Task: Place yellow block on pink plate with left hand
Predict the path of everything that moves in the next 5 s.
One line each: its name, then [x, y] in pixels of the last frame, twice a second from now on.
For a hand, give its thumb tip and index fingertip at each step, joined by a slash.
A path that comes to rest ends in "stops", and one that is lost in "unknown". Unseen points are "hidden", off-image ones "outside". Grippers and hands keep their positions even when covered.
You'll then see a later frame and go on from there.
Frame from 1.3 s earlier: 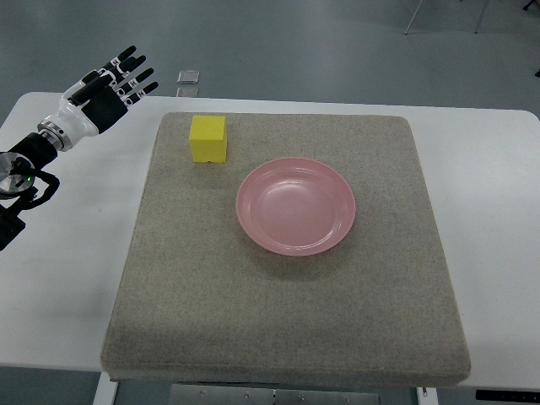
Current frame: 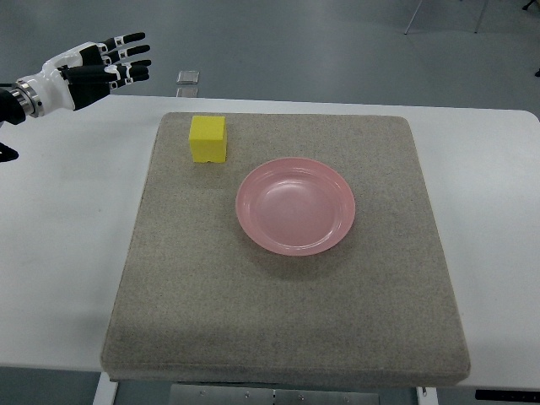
yellow block: [208, 139] [208, 139] [208, 139] [208, 139] [208, 138] [208, 133] [219, 126] [260, 155] [292, 190] [294, 198] [294, 199]
black and white robot hand: [147, 71]/[144, 35] [154, 103]/[163, 56] [167, 134]/[185, 78] [197, 158]/[219, 105] [209, 157]/[229, 107] [214, 146]/[228, 116] [226, 138]/[238, 116] [264, 171]/[282, 151] [295, 206]/[316, 188] [293, 214]/[324, 188] [283, 183]/[310, 141]

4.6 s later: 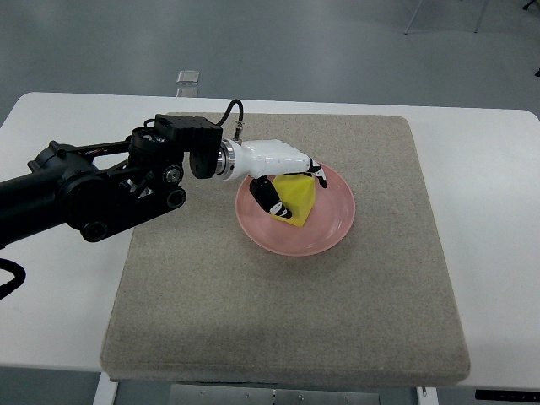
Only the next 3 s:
black and white robot hand: [291, 215]/[326, 186] [281, 174]/[305, 128] [271, 133]/[285, 70] [229, 82]/[233, 36] [185, 61]/[191, 41] [178, 77]/[187, 61] [170, 78]/[181, 62]

